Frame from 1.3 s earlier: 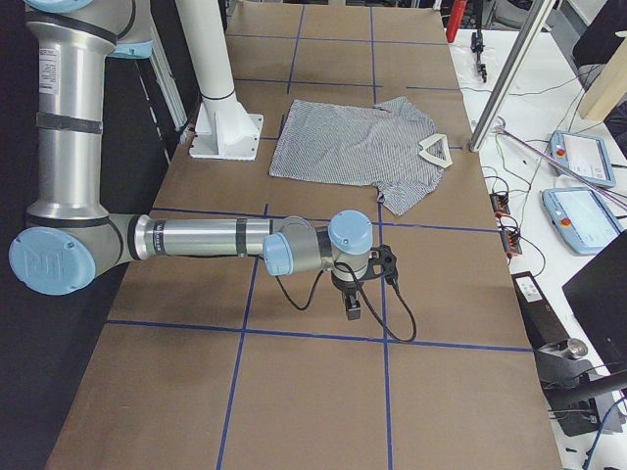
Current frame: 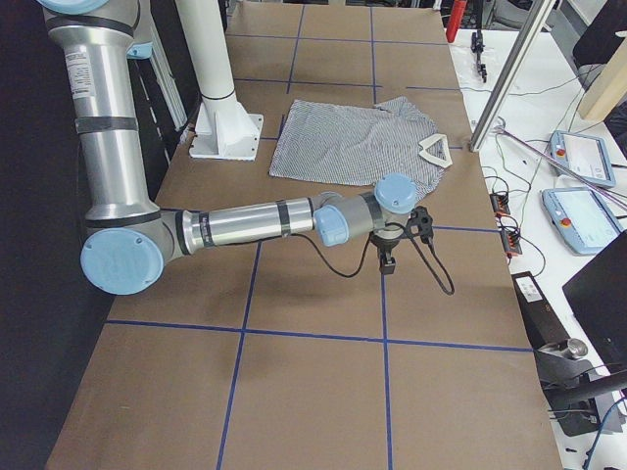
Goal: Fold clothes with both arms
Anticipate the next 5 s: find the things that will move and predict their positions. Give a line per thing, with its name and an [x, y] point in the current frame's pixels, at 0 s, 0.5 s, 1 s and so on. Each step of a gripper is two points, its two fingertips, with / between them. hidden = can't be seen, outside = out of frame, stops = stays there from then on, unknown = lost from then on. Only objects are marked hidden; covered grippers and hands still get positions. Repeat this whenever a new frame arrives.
robot's right gripper: [377, 239]/[383, 268] [397, 199]/[395, 225] [404, 187]/[399, 206] [403, 195]/[398, 210] [400, 201]/[395, 215] [398, 208]/[394, 220] [397, 213]/[397, 213] [400, 199]/[400, 199] [404, 172]/[404, 172] [409, 164]/[409, 164] [412, 164]/[412, 165]

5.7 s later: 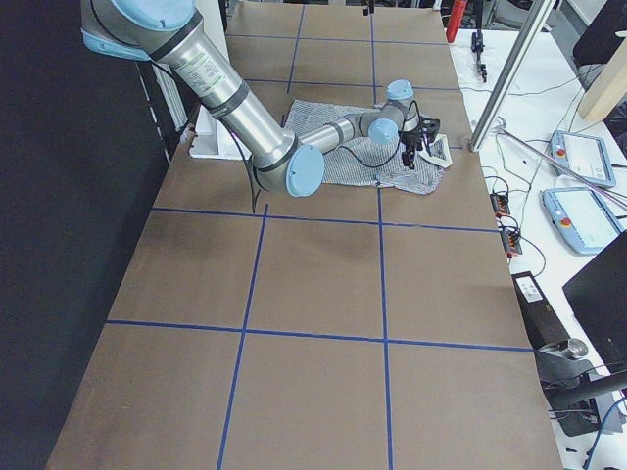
robot's left gripper: [373, 16]/[367, 18] [381, 62]/[382, 69] [396, 83]/[398, 92] [398, 91]/[400, 99] [401, 94]/[402, 101] [401, 95]/[403, 101] [402, 96]/[403, 102] [405, 100]/[405, 101] [408, 97]/[408, 97] [407, 107]/[407, 107] [409, 115]/[409, 116]
robot's right gripper: [419, 153]/[412, 169] [410, 163]/[403, 183] [401, 169]/[394, 191] stops

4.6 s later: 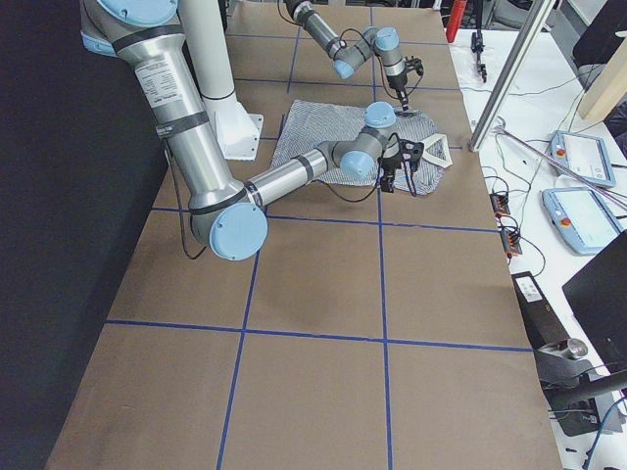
robot's left gripper: [407, 109]/[407, 109] [408, 116]/[408, 117] [398, 109]/[401, 116] [376, 91]/[376, 96] [366, 86]/[367, 91] [368, 87]/[369, 92] [369, 87]/[369, 93] [369, 87]/[369, 92] [369, 87]/[369, 92] [361, 90]/[363, 95] [325, 96]/[327, 101]
robot's right gripper: [398, 170]/[391, 192] [398, 170]/[391, 192] [396, 171]/[388, 192] [345, 163]/[335, 183] [292, 162]/[279, 177] [270, 166]/[256, 178] [272, 166]/[260, 176] [278, 168]/[266, 177] [276, 170]/[271, 174] [274, 169]/[274, 169] [274, 165]/[273, 166]

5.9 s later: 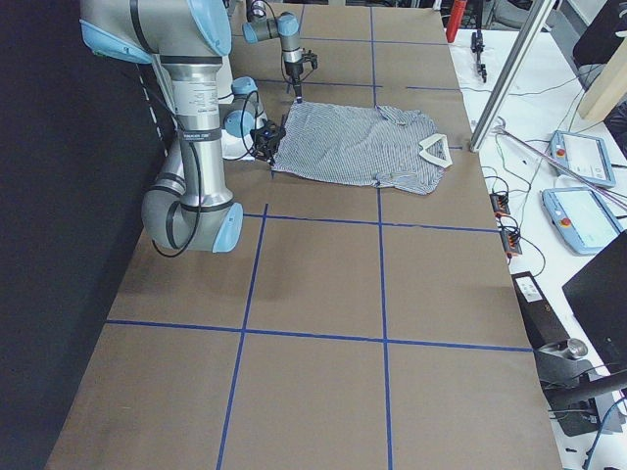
striped polo shirt: [359, 146] [359, 146] [359, 146] [358, 146] [352, 145] [354, 145] [358, 146] [368, 146] [377, 146] [383, 146] [385, 146]
robot's left gripper: [301, 98]/[302, 105] [298, 100]/[299, 106] [299, 103]/[299, 103] [294, 102]/[294, 102] [278, 102]/[278, 103] [276, 104]/[276, 104] [296, 102]/[296, 102] [326, 92]/[326, 92] [363, 94]/[364, 94] [385, 91]/[385, 91] [394, 90]/[395, 91]
robot's right gripper: [273, 165]/[273, 165] [273, 165]/[273, 165] [273, 164]/[273, 164] [273, 163]/[273, 164] [269, 168]/[269, 168] [268, 168]/[268, 168] [282, 167]/[282, 167] [309, 165]/[309, 165] [358, 164]/[357, 165] [389, 166]/[388, 167] [402, 166]/[401, 166]

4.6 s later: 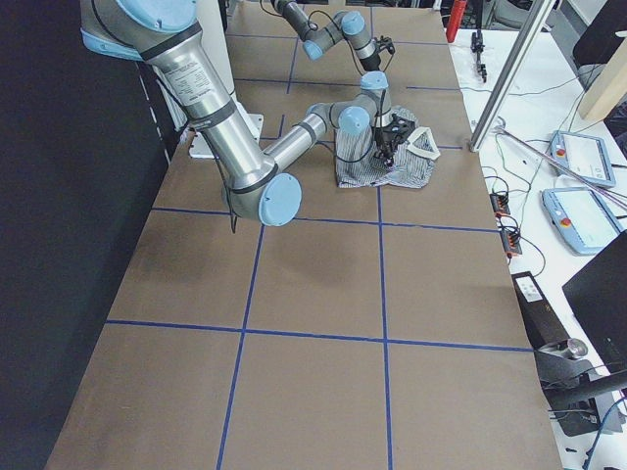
robot's left gripper: [386, 90]/[387, 90] [396, 91]/[396, 92] [403, 97]/[403, 98] [405, 101]/[405, 101] [406, 101]/[406, 101] [406, 100]/[407, 101] [403, 90]/[408, 98] [389, 82]/[393, 88] [385, 80]/[388, 86] stops
robot's right gripper: [391, 166]/[391, 166] [404, 167]/[404, 167] [413, 173]/[413, 173] [414, 174]/[412, 176] [413, 173]/[412, 175] [413, 173]/[412, 174] [414, 159]/[406, 171] [385, 154]/[375, 169] [356, 162]/[345, 177] [353, 173]/[342, 185] [352, 177]/[344, 187]

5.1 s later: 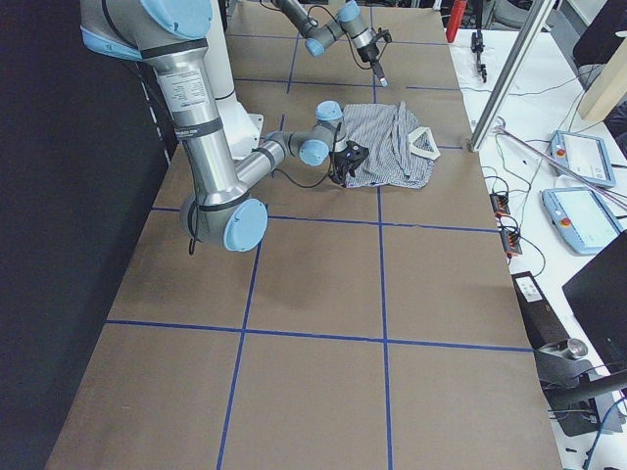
striped polo shirt: [388, 146] [388, 146] [388, 146] [387, 145] [354, 155] [315, 167] [297, 170] stops
robot's left gripper: [385, 81]/[387, 86] [385, 81]/[387, 86] [385, 81]/[387, 86] [385, 81]/[387, 86] [383, 82]/[386, 87] [373, 90]/[376, 93] [362, 94]/[366, 96] [330, 101]/[333, 103] [305, 112]/[307, 116] [301, 117]/[303, 123] [302, 121]/[303, 125]
robot's right gripper: [352, 177]/[344, 187] [352, 180]/[345, 189] [351, 182]/[346, 188] [347, 179]/[347, 180] [315, 177]/[315, 178] [252, 172]/[252, 172] [228, 172]/[227, 173] [245, 159]/[233, 169] [292, 144]/[274, 158] [300, 148]/[282, 163] [300, 149]/[283, 164]

